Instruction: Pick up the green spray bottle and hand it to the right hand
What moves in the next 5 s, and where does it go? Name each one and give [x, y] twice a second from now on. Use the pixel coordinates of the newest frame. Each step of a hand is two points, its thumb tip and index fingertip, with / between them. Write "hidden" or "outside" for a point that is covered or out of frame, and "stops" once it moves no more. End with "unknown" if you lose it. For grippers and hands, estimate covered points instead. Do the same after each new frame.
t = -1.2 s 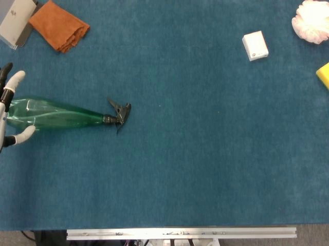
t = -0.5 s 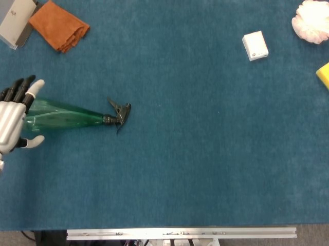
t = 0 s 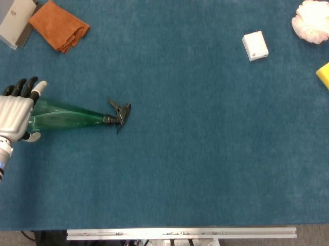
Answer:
green spray bottle: [63, 115] [63, 115] [65, 113] [100, 99] [132, 100] [150, 104] [164, 106] [165, 102] [162, 99] [162, 97] [162, 96]
left robot hand: [39, 134]/[45, 83] [37, 136]/[43, 86] [44, 136]/[46, 95] [81, 130]/[80, 88] [114, 137]/[113, 92] [133, 143]/[131, 98] [148, 146]/[144, 102] [153, 141]/[147, 98] [152, 139]/[145, 96] [153, 137]/[145, 94] [153, 136]/[145, 93]
right robot hand: outside outside outside [306, 119]/[322, 54] [279, 127]/[289, 58] [245, 121]/[254, 53] [211, 111]/[223, 46] [183, 101]/[195, 40] [172, 86]/[181, 35] [172, 77]/[178, 32] [174, 72]/[178, 30]

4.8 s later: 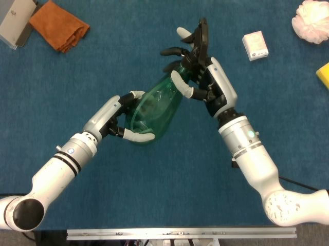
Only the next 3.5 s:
green spray bottle: [162, 96] [162, 96] [172, 101] [203, 92] [220, 81] [238, 84] [243, 84] [243, 84]
left robot hand: [153, 136]/[145, 94] [153, 135]/[145, 93] [155, 146]/[153, 98] [151, 149]/[156, 96] [138, 143]/[145, 89] [125, 142]/[133, 86] [122, 142]/[130, 86] [120, 140]/[129, 84]
right robot hand: [174, 73]/[178, 30] [175, 70]/[178, 29] [184, 62]/[178, 35] [214, 45]/[193, 23] [228, 37]/[205, 17] [244, 44]/[220, 32] [250, 46]/[224, 39] [249, 46]/[224, 39]

